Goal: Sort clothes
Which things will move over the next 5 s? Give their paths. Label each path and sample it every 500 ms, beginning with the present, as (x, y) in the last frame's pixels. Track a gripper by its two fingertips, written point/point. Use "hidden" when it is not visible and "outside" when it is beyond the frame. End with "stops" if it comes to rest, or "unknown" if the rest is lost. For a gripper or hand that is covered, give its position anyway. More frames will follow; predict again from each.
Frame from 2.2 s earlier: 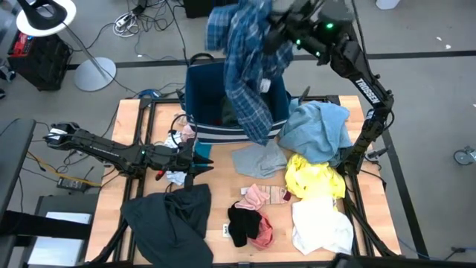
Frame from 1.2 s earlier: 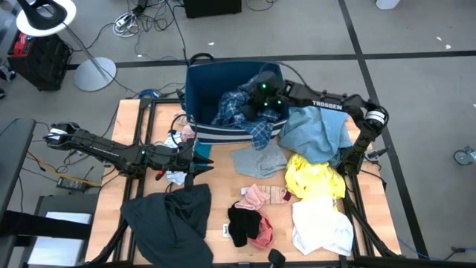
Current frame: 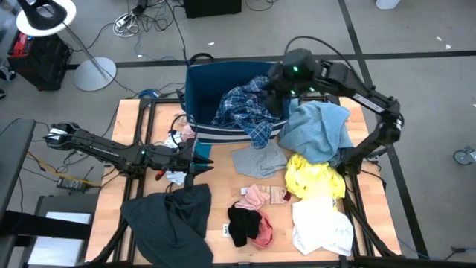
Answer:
robot's left gripper: (213, 162)/(213, 167) (213, 162)/(213, 167) (213, 162)/(213, 167) (213, 162)/(213, 167) (213, 162)/(213, 167) (213, 162)/(213, 167) (213, 161)/(213, 166) (213, 161)/(213, 166) (213, 162)/(213, 167) (203, 161)/(204, 166) (200, 162)/(202, 166)
robot's right gripper: (257, 98)/(260, 91) (257, 139)/(260, 131) (255, 123)/(255, 123) (237, 90)/(237, 90) (237, 109)/(237, 109) (240, 106)/(244, 100) (274, 110)/(278, 104) (298, 136)/(303, 131) (301, 152)/(306, 147) (297, 156)/(302, 151) (290, 159)/(294, 154)

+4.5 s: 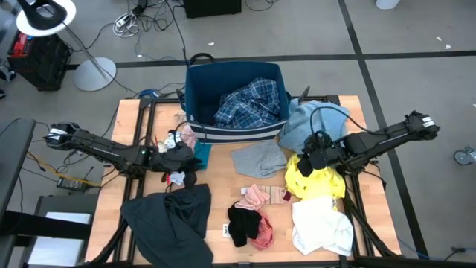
teal sock: (202, 153) (203, 154) (205, 155) (222, 162) (227, 117) hidden hidden hidden hidden hidden hidden
white striped sock: (176, 167) (176, 167) (176, 167) (176, 167) (176, 167) (176, 167) (176, 167) (176, 167) (176, 167) (182, 167) (197, 155)
robot's left gripper: (203, 161)/(204, 166) (200, 162)/(202, 166) (206, 167)/(206, 167) (218, 156)/(218, 156) (222, 109)/(222, 109) (217, 98)/(219, 101) (205, 110)/(209, 116) (182, 135)/(186, 140) (172, 149)/(176, 152) (175, 156)/(175, 157) (187, 144)/(187, 144)
robot's right gripper: (297, 156)/(302, 151) (290, 159)/(294, 154) (284, 160)/(288, 154) stops

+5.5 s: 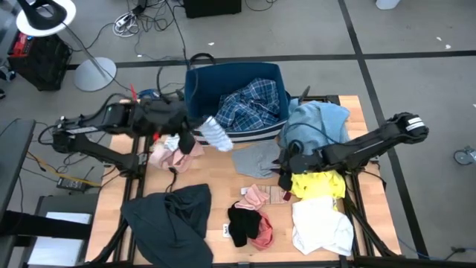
white striped sock: (215, 133) (218, 101) (209, 113) stops
gray cloth: (260, 159) (258, 159) (253, 160) (252, 162) (253, 162) (250, 137) (246, 107) (244, 102) (246, 100) stops
robot's left gripper: (202, 122)/(202, 122) (205, 87)/(205, 87) (207, 88)/(212, 92) (192, 104)/(196, 110) (188, 146)/(190, 152) (190, 159)/(191, 165) stops
robot's right gripper: (270, 170)/(272, 163) (265, 170)/(267, 164) (259, 173)/(261, 167) (261, 171)/(261, 171) (264, 170)/(264, 170) (257, 143)/(257, 143) (258, 78)/(258, 77) (250, 84)/(254, 77) (266, 111)/(270, 101) (268, 169)/(269, 159) (277, 190)/(278, 182)

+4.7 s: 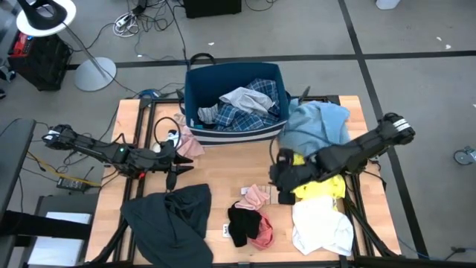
beige sock with maroon patch: (268, 194) (268, 194) (267, 192) (263, 170) (257, 127) (247, 101) (242, 105) stops
yellow shirt: (314, 178) (314, 178) (314, 178) (314, 178) (314, 178) (314, 178) (314, 178) (314, 178) (314, 178) (310, 177) (304, 176)
robot's right gripper: (269, 183)/(269, 174) (279, 192)/(280, 185) (278, 195)/(279, 189) (278, 166)/(278, 166) (266, 112)/(266, 112) (248, 98)/(250, 95) (260, 102)/(265, 90) (291, 145)/(296, 134) (311, 170)/(319, 162) (308, 184)/(317, 180) (305, 174)/(305, 173)

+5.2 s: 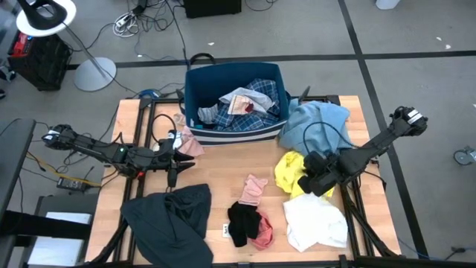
yellow shirt: (302, 176) (281, 146) (255, 102) (219, 74) (216, 93) (213, 109) stops
white garment: (314, 222) (304, 212) stops
robot's left gripper: (194, 158)/(195, 164) (194, 158)/(195, 163) (194, 156)/(195, 161) (194, 156)/(195, 162) (194, 156)/(195, 162) (194, 157)/(195, 162) (193, 155)/(195, 161) (182, 146)/(186, 151) (177, 144)/(181, 147) (177, 146)/(181, 150) (182, 147)/(182, 148)
robot's right gripper: (304, 169)/(304, 169) (293, 138)/(293, 137) (265, 77)/(266, 76) (224, 46)/(224, 45) (209, 93)/(209, 93) (211, 109)/(214, 104) (231, 100)/(235, 90) (259, 121)/(262, 109) (285, 145)/(289, 132) (287, 171)/(292, 160) (268, 189)/(271, 180)

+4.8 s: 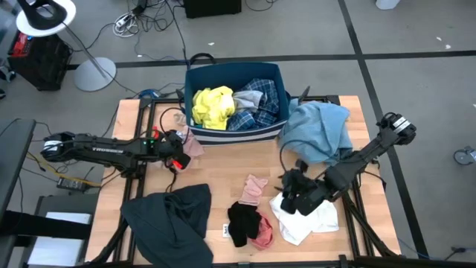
white striped sock: (176, 140) (177, 137) (181, 137) (187, 143) (190, 148) (190, 149) (190, 148) (189, 146) (174, 128) (203, 103) (216, 117)
robot's left gripper: (181, 148)/(182, 149) (180, 139)/(180, 139) (183, 142)/(183, 142) (185, 145)/(186, 146) (186, 147)/(188, 149) (188, 150)/(192, 153) (187, 156)/(191, 160) (180, 153)/(181, 153) (170, 129)/(170, 129) (200, 101)/(200, 101) (208, 96)/(211, 98)
robot's right gripper: (275, 188)/(279, 178) (266, 180)/(268, 173) (267, 182)/(269, 175) (265, 186)/(266, 180) stops

